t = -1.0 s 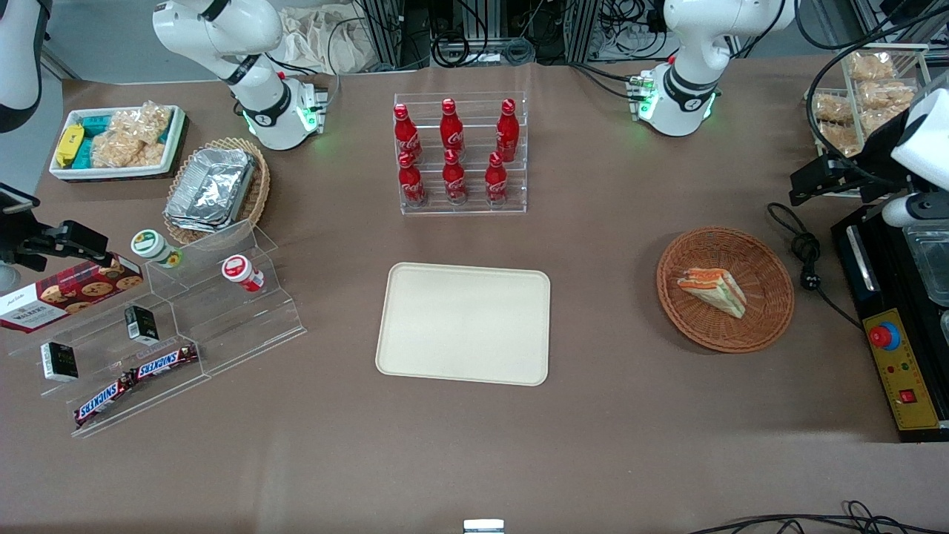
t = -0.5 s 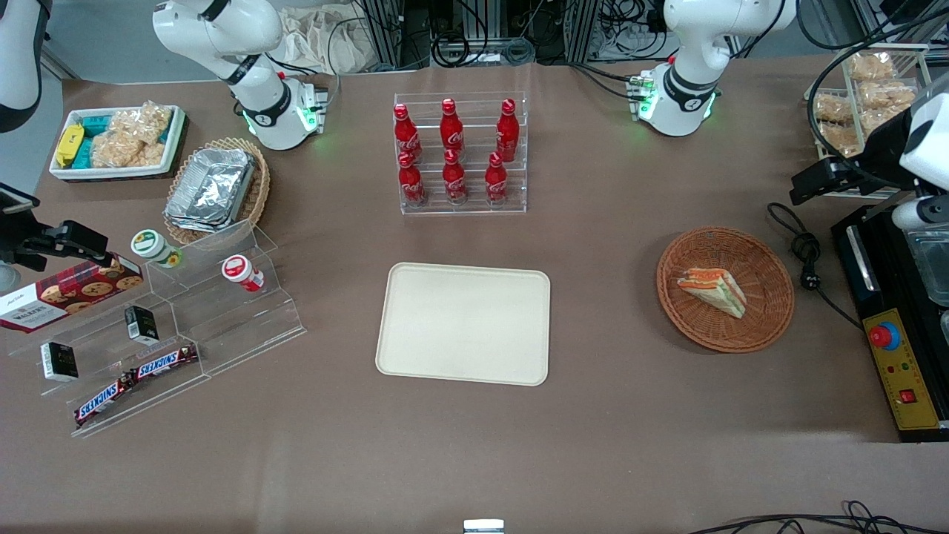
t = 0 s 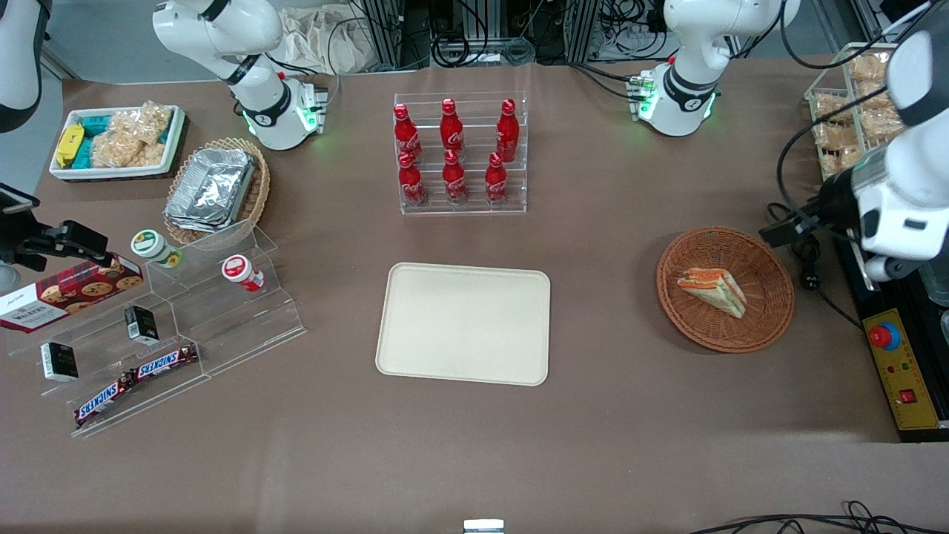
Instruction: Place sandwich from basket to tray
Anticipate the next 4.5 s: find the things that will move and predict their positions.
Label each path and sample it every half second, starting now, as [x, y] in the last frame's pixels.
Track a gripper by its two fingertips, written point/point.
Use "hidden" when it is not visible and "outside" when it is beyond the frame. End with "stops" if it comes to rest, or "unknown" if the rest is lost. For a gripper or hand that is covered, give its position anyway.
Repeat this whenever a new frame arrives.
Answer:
wrapped triangular sandwich: [713, 291] [713, 291] [713, 291] [713, 291] [729, 281] [679, 286] [602, 299] [535, 310] [531, 311] [527, 312]
right gripper: [768, 245]/[761, 231] [728, 289]/[722, 276] [707, 302]/[716, 284] [705, 303]/[718, 284] [723, 293]/[736, 273] [672, 293]/[687, 279] [593, 298]/[611, 292] [525, 303]/[545, 303] [522, 306]/[543, 307] [520, 309]/[541, 311]

